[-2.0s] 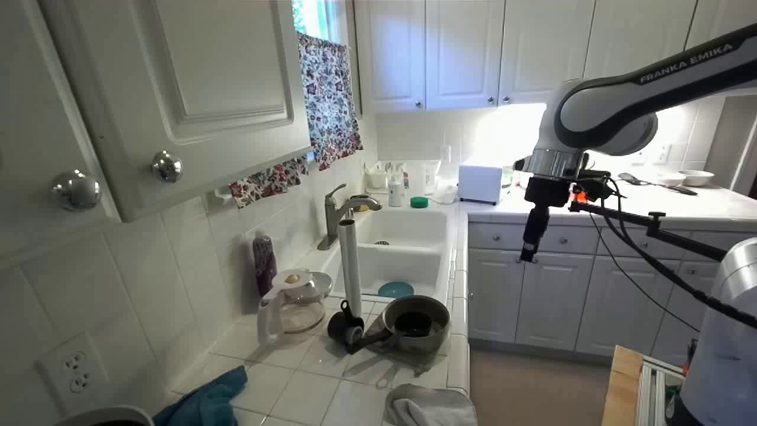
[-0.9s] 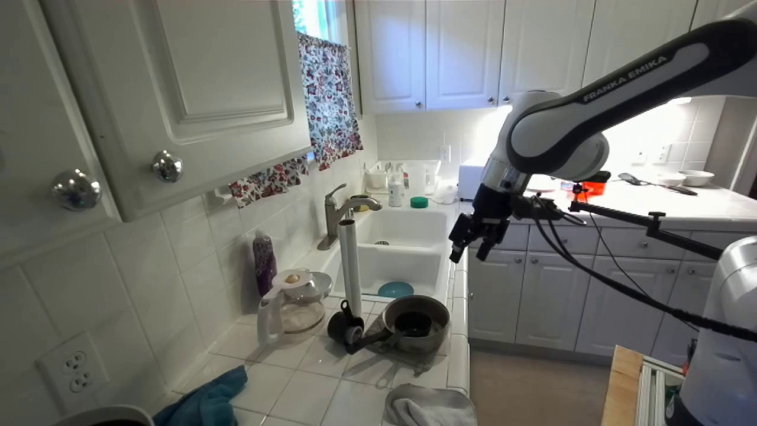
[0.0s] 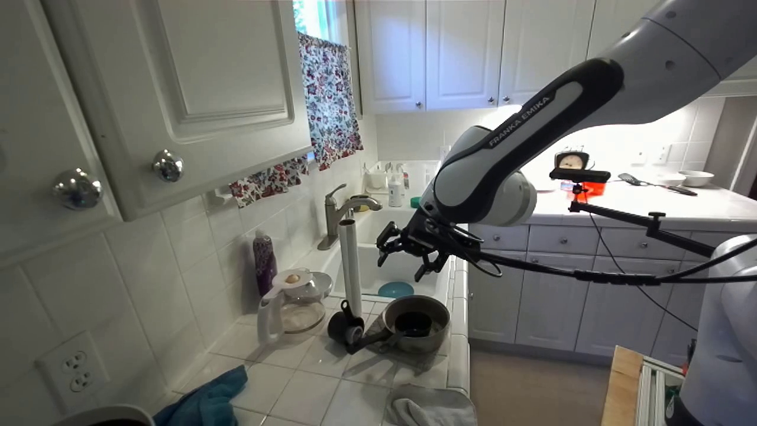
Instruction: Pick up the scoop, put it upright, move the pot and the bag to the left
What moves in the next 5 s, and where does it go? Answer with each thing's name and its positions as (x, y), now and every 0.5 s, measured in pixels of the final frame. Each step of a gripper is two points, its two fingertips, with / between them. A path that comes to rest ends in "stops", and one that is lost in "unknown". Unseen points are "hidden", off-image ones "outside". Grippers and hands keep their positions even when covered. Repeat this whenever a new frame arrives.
gripper: (415, 278)/(381, 265) (410, 281)/(377, 266) (378, 293)/(344, 275) (372, 302)/(339, 283) (375, 301)/(342, 283) (368, 300)/(335, 284) (369, 307)/(337, 292) (364, 313)/(342, 302) (358, 309)/(343, 302) stops

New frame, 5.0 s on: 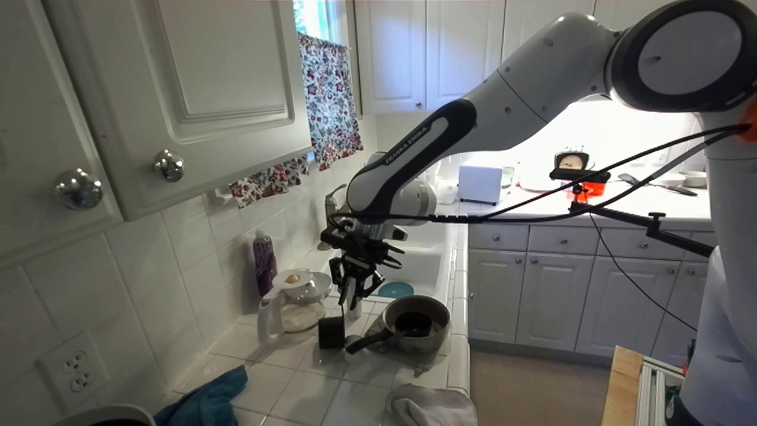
black measuring scoop: (332, 330) (330, 343) (333, 355) (335, 360) (335, 360) (335, 360) (335, 360) (335, 360) (335, 360) (336, 357) (337, 351)
gripper: (353, 308)/(343, 303) (353, 309)/(339, 303) (375, 321)/(339, 319) (381, 344)/(341, 352) (364, 362)/(323, 372) (368, 374)/(327, 384) (381, 375)/(342, 386) (374, 378)/(346, 386) (370, 384)/(349, 391) (362, 389)/(358, 390) (361, 388)/(359, 388)

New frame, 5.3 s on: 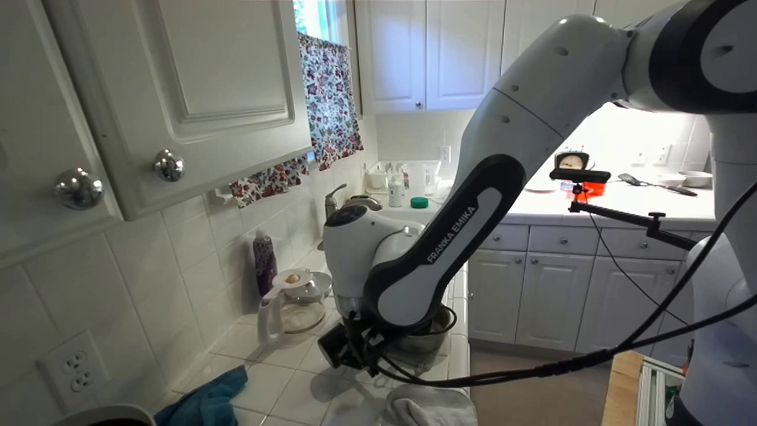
black measuring scoop: (338, 347) (344, 340) (350, 334) (324, 348) (320, 334) hidden hidden hidden hidden hidden hidden
gripper: (373, 370)/(372, 371) (400, 324)/(398, 325) (393, 335)/(392, 337) (362, 355)/(361, 357) (368, 324)/(367, 326) (364, 313)/(363, 315) (363, 313)/(363, 315) (365, 303)/(365, 305) (351, 311)/(351, 313) (334, 319)/(334, 320) (323, 317)/(324, 319)

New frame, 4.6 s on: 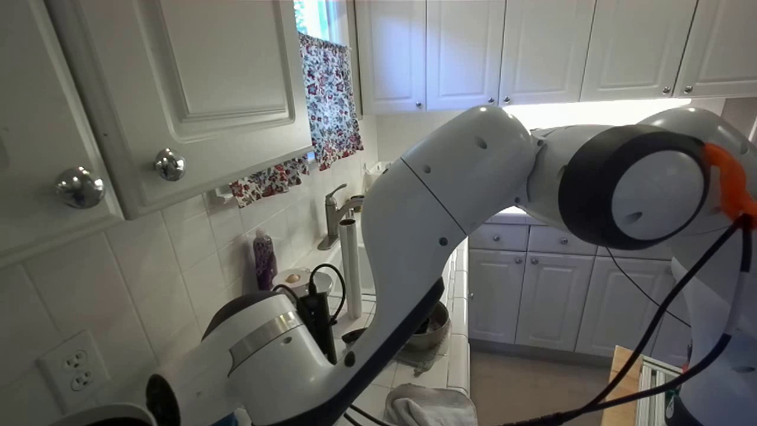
gripper: (330, 317)/(331, 319) (325, 317)/(325, 318) (339, 316)/(340, 318) (348, 326)/(348, 328) (343, 329)/(343, 330) (324, 338)/(324, 339) (310, 330)/(310, 331) (308, 328)/(308, 330) (299, 320)/(303, 339) (286, 315)/(288, 357) (317, 301)/(306, 343)

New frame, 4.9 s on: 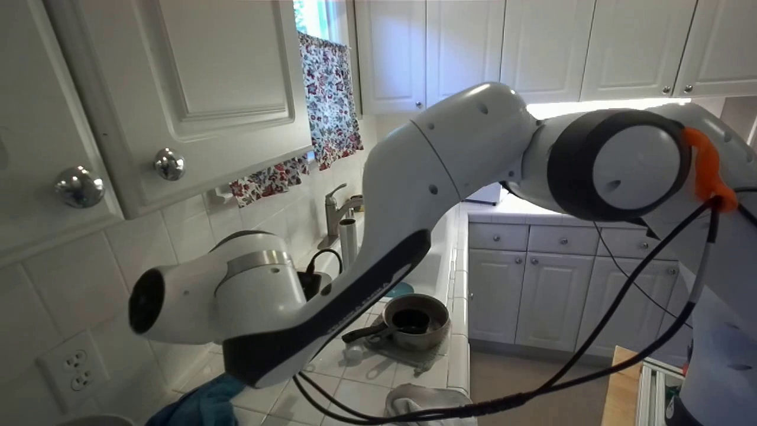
gripper: (310, 301)/(301, 344) (358, 323)/(341, 365) (386, 343)/(358, 382) (433, 333)/(404, 367) (435, 314)/(424, 352) (431, 307)/(424, 345) (454, 292)/(453, 326) (454, 307)/(458, 339) (452, 315)/(459, 344) (446, 312)/(454, 341) (429, 320)/(443, 351)

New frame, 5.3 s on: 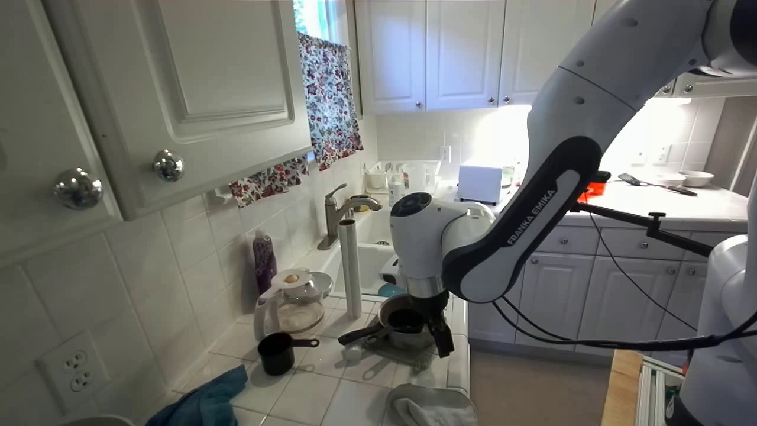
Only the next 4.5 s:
grey pot with black handle: (408, 323) (408, 323) (408, 323) (408, 326) (401, 328) (382, 334) (348, 348) (320, 372) (326, 382) (318, 387)
wide black measuring cup: (405, 323) (405, 323) (405, 323) (404, 326) (397, 329) (378, 337) (347, 355) (323, 379) (330, 388) (321, 393)
gripper: (428, 322)/(442, 353) (426, 327)/(442, 358) (419, 336)/(431, 359) (418, 342)/(421, 348) (417, 340)/(418, 342) (400, 343)/(402, 346) (371, 354)/(373, 357) (348, 385)/(350, 388) (359, 393)/(361, 396) (351, 396)/(354, 398)

